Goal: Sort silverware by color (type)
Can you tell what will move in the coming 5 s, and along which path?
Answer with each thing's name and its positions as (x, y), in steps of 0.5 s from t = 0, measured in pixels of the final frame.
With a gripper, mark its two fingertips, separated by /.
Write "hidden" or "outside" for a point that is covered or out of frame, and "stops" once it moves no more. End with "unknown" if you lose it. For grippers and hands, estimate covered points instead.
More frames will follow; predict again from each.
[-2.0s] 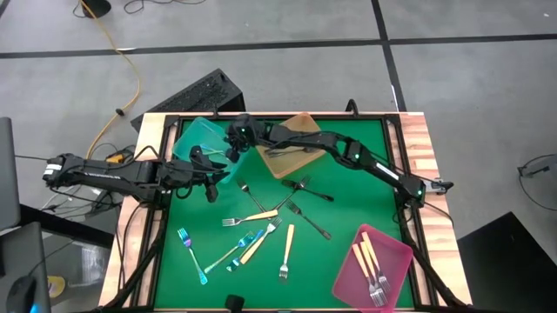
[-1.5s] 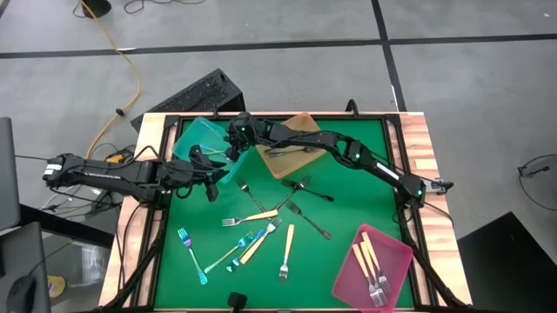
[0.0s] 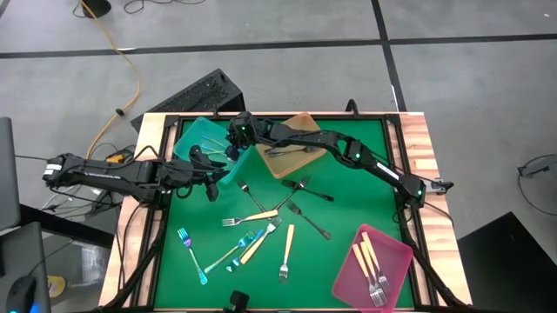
black fork: (252, 196) (252, 196) (252, 196) (252, 196) (252, 196) (253, 196) (257, 198) (260, 196) (260, 180) (259, 164) (266, 159)
black fork: (292, 192) (292, 192) (292, 192) (292, 192) (292, 192) (296, 188) (305, 179) (312, 171) stops
robot's left gripper: (227, 165)/(229, 170) (227, 166)/(230, 171) (231, 169)/(233, 175) (251, 191)/(250, 197) (257, 197)/(254, 204) (257, 199)/(253, 205) (254, 199)/(254, 200) (259, 200)/(259, 200) (265, 184)/(265, 184) (257, 166)/(257, 166) (263, 164)/(263, 164)
robot's right gripper: (226, 138)/(227, 136) (228, 131)/(229, 129) (271, 119)/(272, 116) (304, 114)/(304, 111) (307, 131)/(307, 128) (307, 131)/(308, 128) (307, 131)/(308, 128) (308, 138)/(308, 135) (330, 139)/(330, 136) (339, 158)/(339, 155) (296, 172)/(297, 169)

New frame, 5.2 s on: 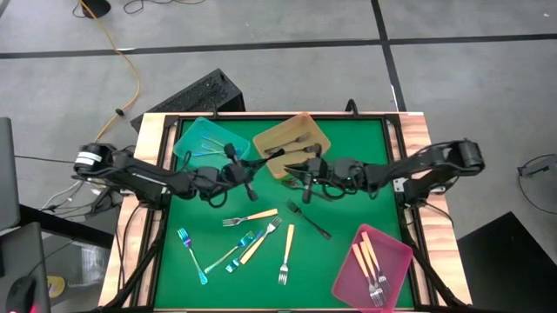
black fork: (270, 157) (273, 159) (272, 158) (272, 158) (271, 157) (271, 156) (270, 155) (270, 142) (280, 134) (283, 139) (283, 141)
robot's left gripper: (266, 160)/(266, 160) (268, 162)/(268, 162) (267, 161)/(267, 161) (268, 161)/(268, 161) (268, 159)/(268, 159) (267, 157)/(267, 157) (268, 157)/(269, 157) (263, 154)/(267, 161) (251, 154)/(255, 161) (247, 156)/(251, 164) (246, 154)/(250, 162)
robot's right gripper: (284, 170)/(285, 167) (275, 160)/(276, 157) (274, 163)/(278, 152) (274, 159)/(277, 149) (275, 149)/(280, 142) (277, 146)/(278, 144) (278, 146)/(278, 145) (284, 132)/(284, 131) (296, 120)/(296, 120) (295, 127)/(295, 127) (294, 132)/(294, 132)

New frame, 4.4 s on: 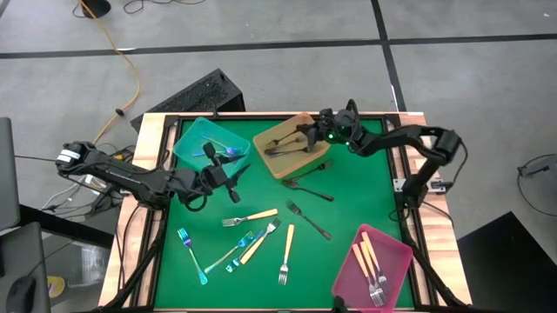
robot's left gripper: (246, 156)/(251, 163) (247, 156)/(251, 163) (247, 154)/(251, 162) (247, 154)/(251, 162) (247, 156)/(250, 163) (246, 155)/(250, 162) (250, 163)/(253, 171) (242, 197)/(243, 204) (226, 231)/(225, 238) (224, 239)/(223, 247) (239, 206)/(240, 214)
robot's right gripper: (297, 126)/(297, 126) (294, 132)/(294, 132) (294, 133)/(295, 133) (290, 131)/(292, 130) (289, 136)/(292, 133) (292, 134)/(295, 130) (309, 137)/(311, 132) (327, 163)/(329, 157) (335, 193)/(337, 187) (334, 223)/(335, 217) (326, 227)/(328, 221)

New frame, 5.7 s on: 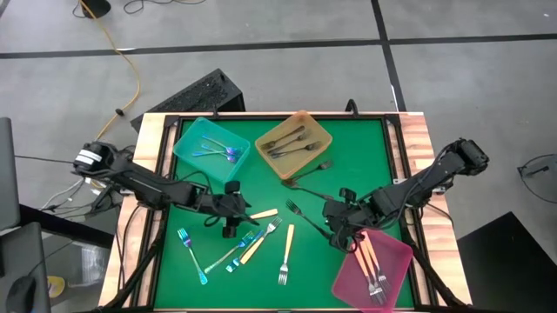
wooden-handled fork: (251, 217) (251, 217) (251, 216) (252, 212) (252, 208) (241, 200) (233, 194) (242, 194) (257, 199) (266, 202) (266, 201)
robot's left gripper: (251, 207)/(250, 217) (249, 211)/(248, 221) (247, 214)/(247, 215) (253, 202)/(253, 203) (256, 196)/(256, 197) (248, 204)/(248, 205) (234, 194)/(234, 195) (242, 197)/(242, 198) (259, 200)/(259, 201) (266, 204)/(266, 205) (267, 204)/(267, 205)
robot's right gripper: (325, 225)/(326, 218) (325, 224)/(326, 218) (323, 224)/(325, 218) (316, 215)/(318, 208) (290, 214)/(291, 207) (271, 220)/(272, 213) (264, 203)/(266, 190) (258, 200)/(261, 181) (259, 205)/(260, 186) (260, 208)/(261, 189) (261, 201)/(261, 197)

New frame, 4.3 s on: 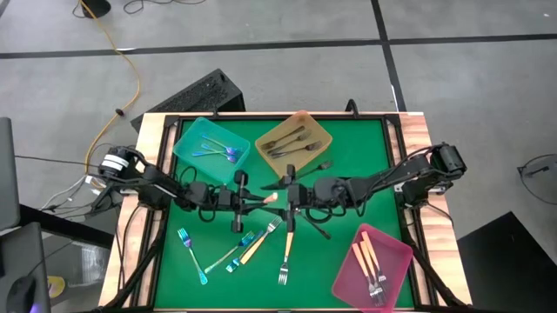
wooden-handled fork: (265, 202) (266, 201) (267, 201) (273, 200) (282, 198) (305, 210) (338, 239) (359, 261) (364, 267) stops
robot's left gripper: (266, 202)/(266, 203) (267, 204)/(266, 205) (268, 203)/(267, 206) (267, 194)/(267, 204) (259, 190)/(260, 200) (258, 190)/(259, 200) (257, 189)/(259, 199) (257, 186)/(259, 196) stops
robot's right gripper: (260, 207)/(260, 189) (260, 203)/(261, 194) (261, 202)/(261, 197) (262, 198)/(262, 194) (271, 198)/(272, 193) (304, 204)/(303, 199) (341, 233)/(341, 229) (353, 256)/(355, 253) (364, 263)/(367, 261) (358, 265)/(361, 263) (365, 270)/(369, 268)

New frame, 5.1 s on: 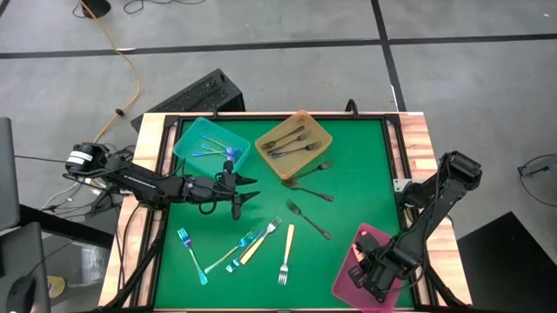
robot's left gripper: (257, 182)/(259, 192) (257, 182)/(259, 192) (257, 182)/(259, 192) (257, 183)/(259, 192) (258, 184)/(260, 193) (258, 184)/(260, 193) (258, 184)/(260, 193) (258, 187)/(260, 196) (254, 198)/(256, 207) (235, 219)/(238, 227) (225, 238)/(226, 248)
robot's right gripper: (364, 269)/(368, 267) (365, 264)/(369, 263) (365, 266)/(369, 264) (361, 265)/(365, 263) (363, 269)/(367, 267) (363, 265)/(369, 263) (363, 265)/(369, 262) (359, 259)/(364, 257) (341, 241)/(344, 237) (336, 232)/(339, 228) (334, 229)/(337, 223)

